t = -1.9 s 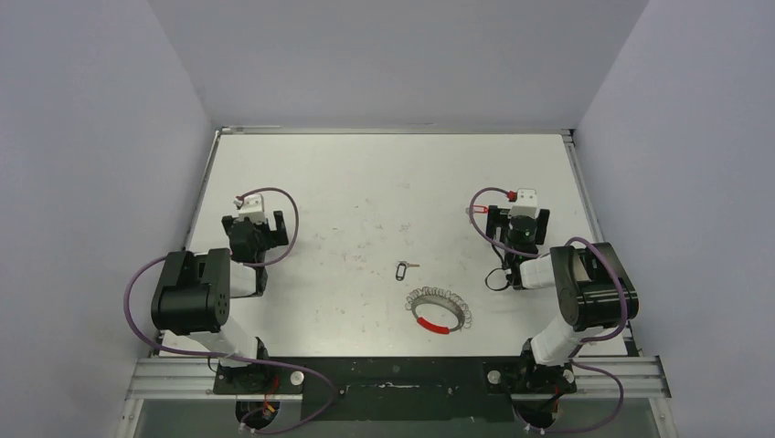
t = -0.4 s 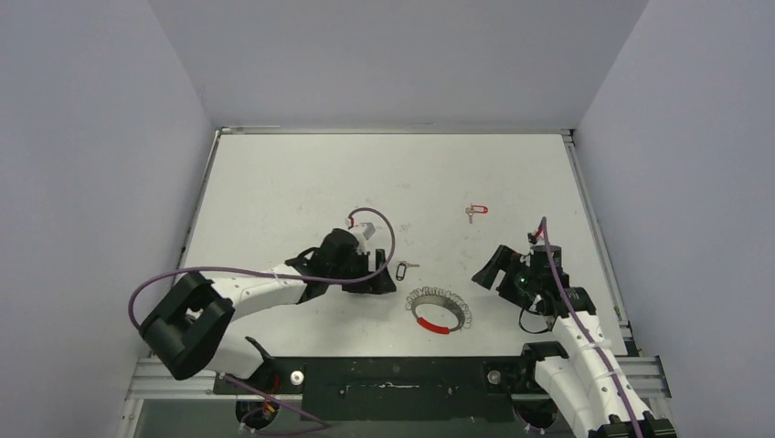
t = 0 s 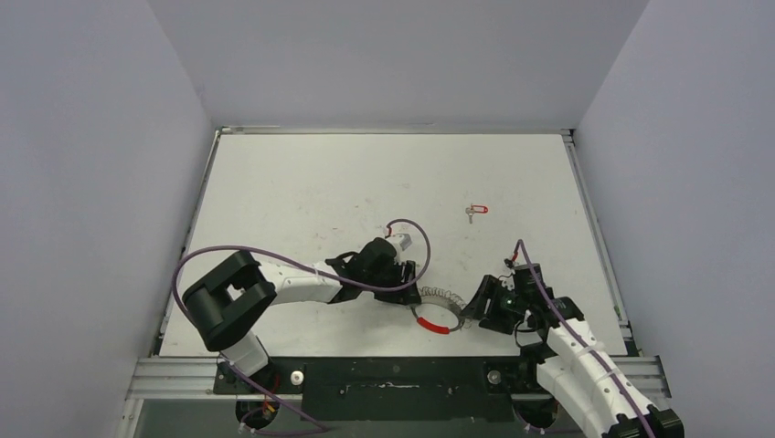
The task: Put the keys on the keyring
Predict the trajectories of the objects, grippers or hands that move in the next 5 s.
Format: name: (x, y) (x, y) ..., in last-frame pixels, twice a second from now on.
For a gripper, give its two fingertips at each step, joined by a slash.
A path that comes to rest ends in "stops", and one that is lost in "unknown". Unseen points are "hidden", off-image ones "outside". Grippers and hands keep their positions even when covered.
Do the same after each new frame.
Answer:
large metal keyring with red sleeve: (437, 311) (426, 309) (415, 304) (414, 303) (408, 299) (405, 298) (395, 293) stops
robot's left gripper: (402, 298)/(419, 301) (396, 292)/(400, 292) (365, 294)/(383, 296) (376, 301)/(390, 302) (367, 299)/(378, 299) (362, 298)/(371, 297) (356, 292)/(366, 289) (353, 299)/(364, 297) (367, 291)/(374, 290) (345, 287)/(356, 285) (336, 279)/(347, 277)
robot's right gripper: (462, 315)/(479, 324) (445, 306)/(453, 309) (437, 288)/(456, 290) (437, 312)/(445, 314) (430, 300)/(444, 301) (432, 299)/(445, 299) (420, 298)/(424, 298) (411, 301)/(432, 300) (414, 303)/(421, 303) (408, 293)/(426, 287) (370, 250)/(385, 236)

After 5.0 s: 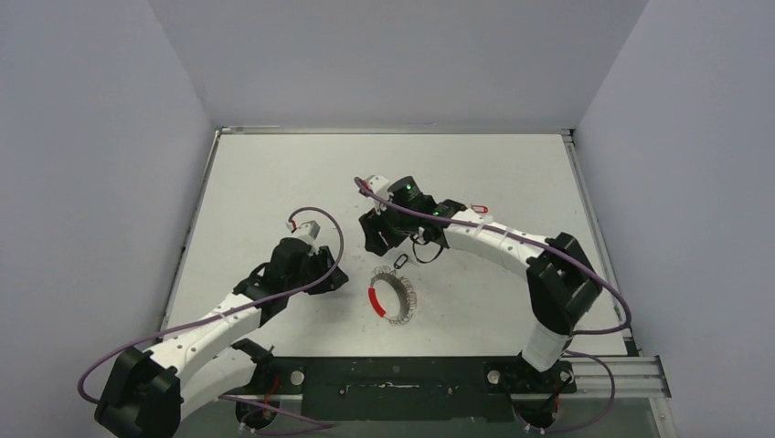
robot's right gripper: (367, 249)/(381, 236) (371, 271)/(378, 262) (374, 274)/(377, 270) (375, 273)/(377, 270) (374, 275)/(378, 270) (375, 274)/(380, 268) (379, 276)/(382, 273) stops

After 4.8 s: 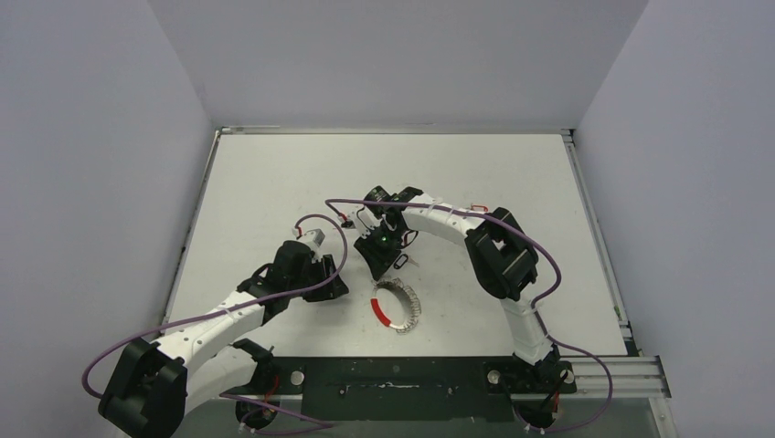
large metal keyring with red sleeve: (395, 305) (393, 299) (391, 294) (381, 284) (368, 273) (374, 283) (379, 295) (374, 293) (378, 292) (377, 295) (375, 301)
robot's left gripper: (333, 291)/(346, 289) (333, 290)/(346, 289) (335, 281)/(348, 281) (346, 257)/(355, 262) (350, 262)/(355, 272) (361, 266)/(366, 278) (367, 269)/(370, 275) (367, 267)/(369, 271) (369, 270)/(370, 273) (369, 270)/(370, 272) (355, 268)/(368, 282)
robot's right gripper: (376, 279)/(380, 274) (376, 281)/(377, 280) (378, 270)/(379, 268) (375, 257)/(375, 255) (373, 261)/(373, 258) (370, 267)/(370, 265) (369, 268)/(369, 265) (369, 269)/(369, 266) (370, 271)/(370, 269) (377, 276)/(379, 257) (378, 278)/(384, 250)

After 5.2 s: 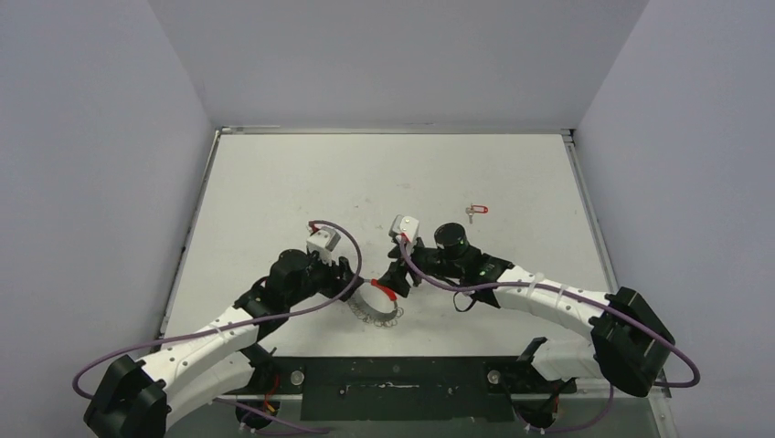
robot's left gripper: (343, 269)/(362, 278) (340, 291)/(354, 290) (349, 287)/(357, 286) (343, 291)/(355, 291) (343, 297)/(355, 296) (343, 298)/(355, 298) (343, 298)/(355, 298) (344, 297)/(356, 297) (351, 288)/(362, 289) (366, 284)/(374, 285) (364, 283)/(372, 284)
robot's right gripper: (378, 280)/(388, 255) (386, 287)/(399, 277) (394, 307)/(406, 300) (383, 321)/(396, 310) (395, 309)/(400, 305) (381, 316)/(389, 308) (384, 323)/(395, 311) (388, 312)/(398, 302) (387, 327)/(400, 307) (389, 321)/(394, 312) (392, 313)/(400, 302)

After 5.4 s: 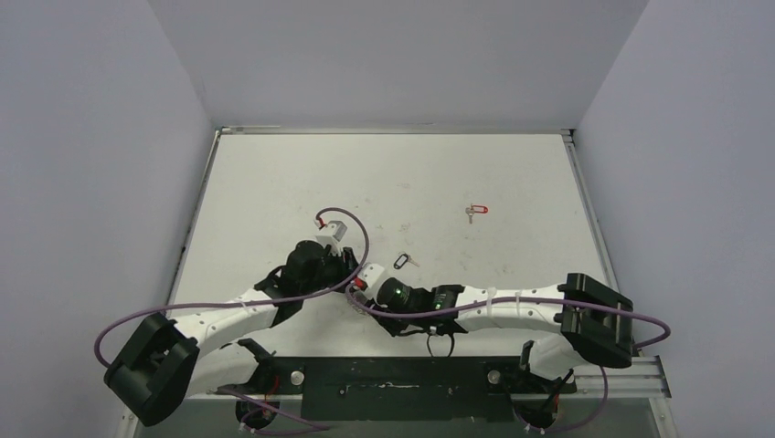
large metal keyring with red sleeve: (369, 294) (368, 292) (367, 289) (367, 288) (372, 296) (388, 304) (388, 307) (383, 308) (380, 304) (376, 302) (371, 303)
robot's left gripper: (361, 274)/(370, 276) (348, 275)/(358, 276) (347, 279)/(357, 280) (346, 279)/(356, 280) (348, 275)/(358, 279) (367, 279)/(373, 291) (379, 293)/(381, 304) (381, 298)/(381, 301) (376, 293)/(377, 296) (373, 293)/(374, 296) (367, 294)/(368, 297)
robot's right gripper: (382, 319)/(391, 307) (375, 313)/(381, 307) (376, 316)/(382, 309) (380, 311)/(382, 309) (381, 297)/(382, 295) (388, 299)/(389, 296) (382, 299)/(382, 296) (381, 300)/(381, 297) (378, 305)/(385, 276) (388, 277)/(402, 247) (404, 248)/(434, 233)

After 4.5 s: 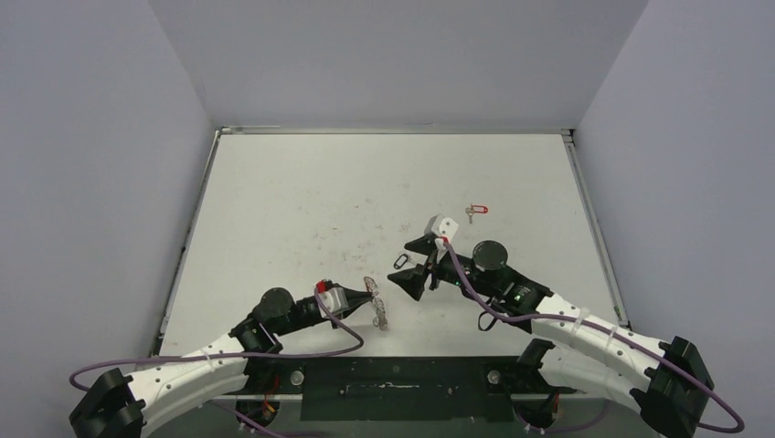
key with red tag: (476, 212) (476, 212) hidden hidden hidden (476, 212) (469, 213) (428, 244) (404, 273) (392, 299) (380, 305)
robot's right gripper: (389, 274)/(405, 245) (404, 246)/(434, 233) (425, 230)/(446, 226) (466, 211)/(481, 210) (470, 207)/(480, 206) (471, 206)/(474, 206) (467, 210)/(469, 210) (430, 234)/(432, 233) (407, 269)/(408, 266) (391, 298)/(391, 295) (377, 303)/(376, 301)

